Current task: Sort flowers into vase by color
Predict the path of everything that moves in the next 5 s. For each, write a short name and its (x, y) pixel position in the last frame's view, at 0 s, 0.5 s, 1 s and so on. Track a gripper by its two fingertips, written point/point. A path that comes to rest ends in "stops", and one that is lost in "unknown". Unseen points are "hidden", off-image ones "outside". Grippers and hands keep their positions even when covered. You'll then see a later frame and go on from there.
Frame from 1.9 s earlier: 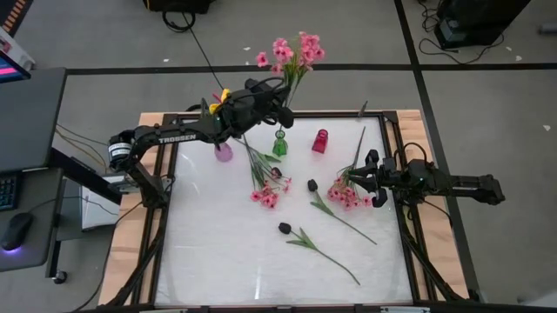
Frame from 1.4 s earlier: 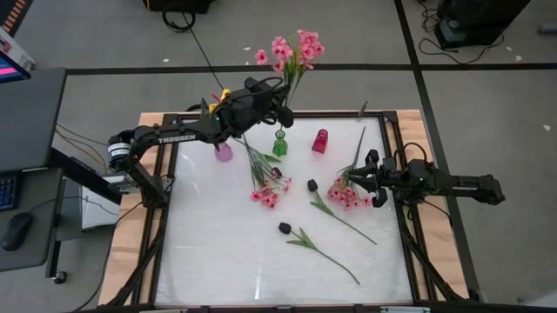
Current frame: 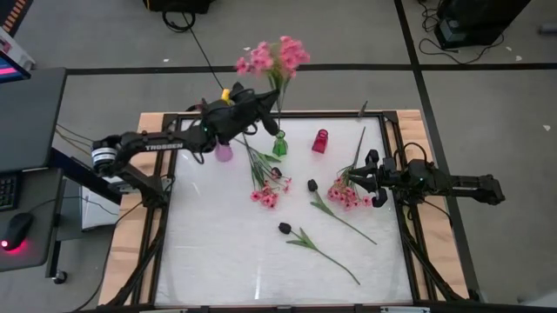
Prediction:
pink flower sprig: (276, 70) (275, 77) (273, 80) (271, 79) (273, 81) (277, 87) (279, 98) (283, 106) (293, 110) (297, 111) (299, 115)
robot's left gripper: (278, 90)/(279, 91) (275, 98)/(276, 99) (276, 101)/(277, 101) (275, 98)/(276, 98) (280, 101)/(280, 102) (281, 105)/(281, 106) (280, 111)/(282, 114) (277, 115)/(282, 121) (273, 117)/(279, 126) (265, 129)/(270, 138) (258, 155)/(260, 165)

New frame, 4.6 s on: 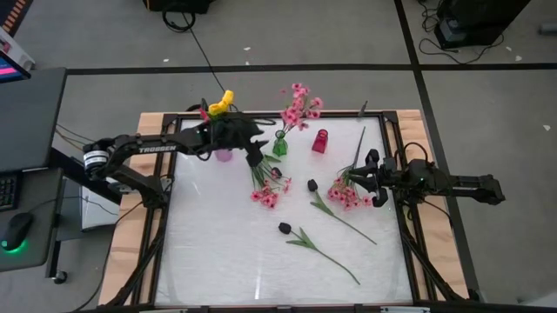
pink flower sprig: (265, 177) (265, 177) (265, 177) (265, 177) (265, 177) (265, 177) (265, 177) (265, 177) (271, 171) (278, 162) (277, 163)
robot's left gripper: (264, 133)/(269, 142) (259, 158)/(259, 168) (254, 175)/(249, 185) (257, 181)/(249, 188) (268, 180)/(260, 186) (266, 182)/(258, 187) (266, 185)/(258, 190) (266, 187)/(261, 190) (272, 179)/(272, 179) (281, 167)/(281, 167) (281, 165)/(281, 165)

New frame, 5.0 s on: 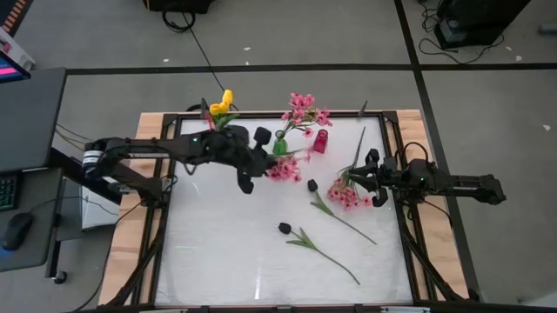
pink flower sprig: (277, 163) (273, 147) (269, 124) (265, 106) (260, 103) (260, 107) (260, 105) (265, 107) (272, 110) (278, 112) (273, 107)
robot's left gripper: (281, 165)/(281, 165) (275, 150)/(275, 150) (268, 129)/(268, 130) (264, 109)/(264, 109) (259, 112)/(259, 113) (259, 116)/(259, 116) (259, 112)/(260, 113) (264, 114)/(264, 115) (270, 117)/(270, 118) (275, 118)/(275, 119) (272, 111)/(273, 111)

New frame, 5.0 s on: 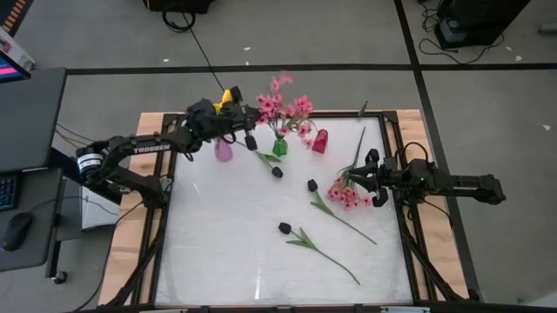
robot's left gripper: (272, 111)/(273, 111) (274, 111)/(274, 111) (274, 107)/(276, 113) (273, 108)/(276, 120) (266, 107)/(271, 123) (258, 107)/(263, 123) (262, 121)/(265, 138) (261, 140)/(261, 157) (264, 165)/(262, 183) (263, 193)/(257, 211) (263, 204)/(256, 222)

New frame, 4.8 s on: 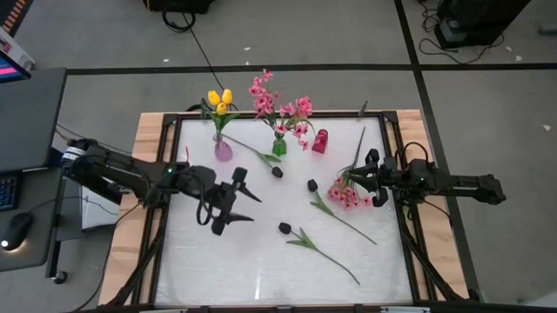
robot's left gripper: (262, 202)/(254, 220) (276, 203)/(272, 220) (300, 210)/(296, 226) (298, 214)/(292, 229) (299, 216)/(292, 231) (296, 221)/(289, 235) (298, 223)/(292, 238) (300, 229)/(296, 239) (298, 230)/(294, 238) (293, 231)/(292, 234) (286, 231)/(285, 232)

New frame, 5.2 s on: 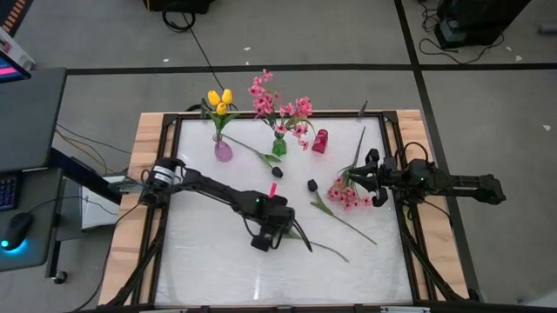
black tulip: (300, 240) (300, 223) (294, 216) (284, 213) (283, 213) (290, 210) (297, 206) (305, 202) (329, 170) (334, 161) (335, 161)
robot's left gripper: (277, 226)/(277, 227) (274, 212)/(274, 213) (264, 204)/(264, 205) (254, 202)/(254, 203) (252, 209)/(252, 210) (250, 217)/(250, 219) (259, 218)/(259, 219) (287, 212)/(288, 212) (319, 182)/(319, 182) (322, 177)/(323, 177) (322, 177)/(323, 177)
robot's right gripper: (350, 177)/(349, 171) (350, 177)/(349, 171) (350, 177)/(349, 171) (356, 170)/(353, 168) (368, 157)/(363, 156) (372, 154)/(369, 149) (341, 162)/(340, 155) (337, 156)/(339, 148) (352, 148)/(357, 140) (345, 161)/(350, 154) (346, 161)/(355, 150)

